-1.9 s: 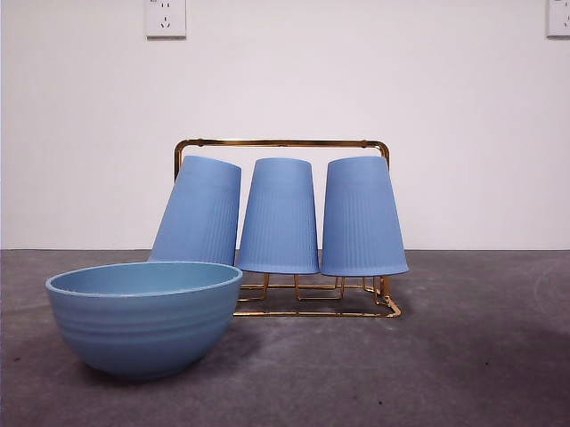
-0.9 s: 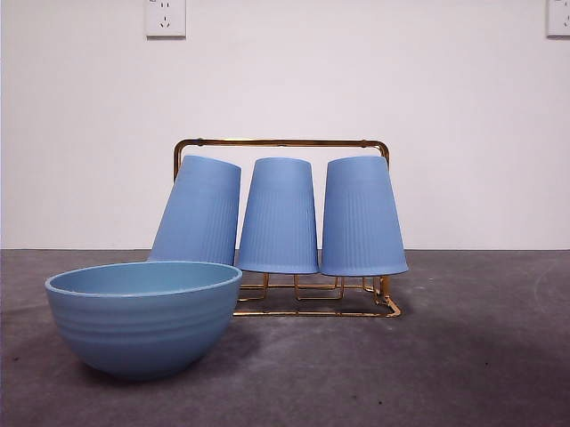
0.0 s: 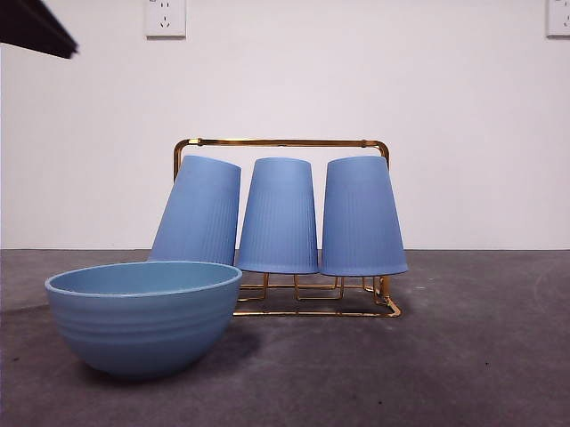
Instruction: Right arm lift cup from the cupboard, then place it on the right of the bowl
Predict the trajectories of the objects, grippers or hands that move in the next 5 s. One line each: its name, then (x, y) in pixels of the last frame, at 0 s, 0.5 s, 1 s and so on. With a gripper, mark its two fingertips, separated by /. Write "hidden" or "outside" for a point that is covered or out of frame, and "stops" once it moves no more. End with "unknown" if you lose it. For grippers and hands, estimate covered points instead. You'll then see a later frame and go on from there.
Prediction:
blue ribbed cup: (363, 217) (363, 217) (363, 217) (363, 217) (363, 217) (363, 217) (363, 217) (363, 217) (365, 216) (369, 149) (401, 66)
left gripper: (77, 48)/(72, 58) (118, 53)/(110, 65) (124, 42)/(106, 75) (143, 9)/(93, 102) (143, 8)/(93, 102) (140, 0)/(88, 91) (137, 0)/(85, 94) (136, 0)/(85, 94) (136, 0)/(85, 94) (144, 31)/(90, 124) (162, 64)/(104, 158)
right gripper: outside (512, 22)/(518, 33) (505, 9)/(525, 46) (490, 0)/(538, 70) (465, 6)/(536, 89) (374, 86)/(454, 116) (325, 150)/(402, 161) (324, 184)/(392, 186) (334, 189)/(390, 188) (345, 120)/(401, 122) (385, 22)/(444, 39)

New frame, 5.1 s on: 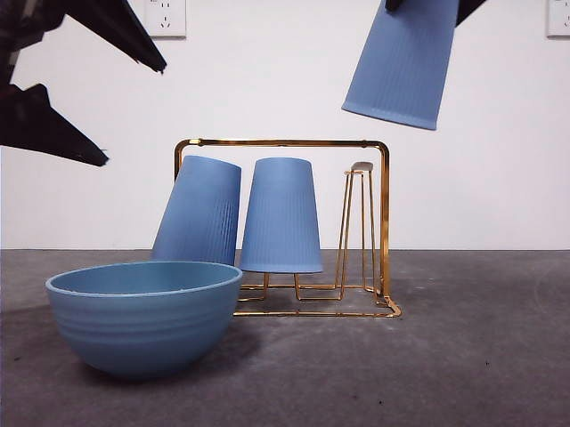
blue ribbed cup: (405, 55) (409, 125) (331, 147) (276, 145) (252, 144) (285, 144) (306, 195) (321, 271) (297, 271) (338, 286) (338, 286)
left gripper: (164, 68)/(106, 162) (217, 33)/(174, 181) (264, 27)/(229, 176) (262, 68)/(247, 119) (269, 84)/(263, 95) (303, 84)/(296, 93) (329, 122)/(320, 129) (363, 219)/(353, 221) (338, 231)/(328, 230) (387, 200)/(318, 192) (380, 55)/(285, 82)
right gripper: (390, 10)/(450, 28) (414, 57)/(475, 112) (353, 78)/(390, 164) (301, 85)/(338, 176) (281, 91)/(335, 201) (365, 76)/(437, 193) outside outside outside outside outside

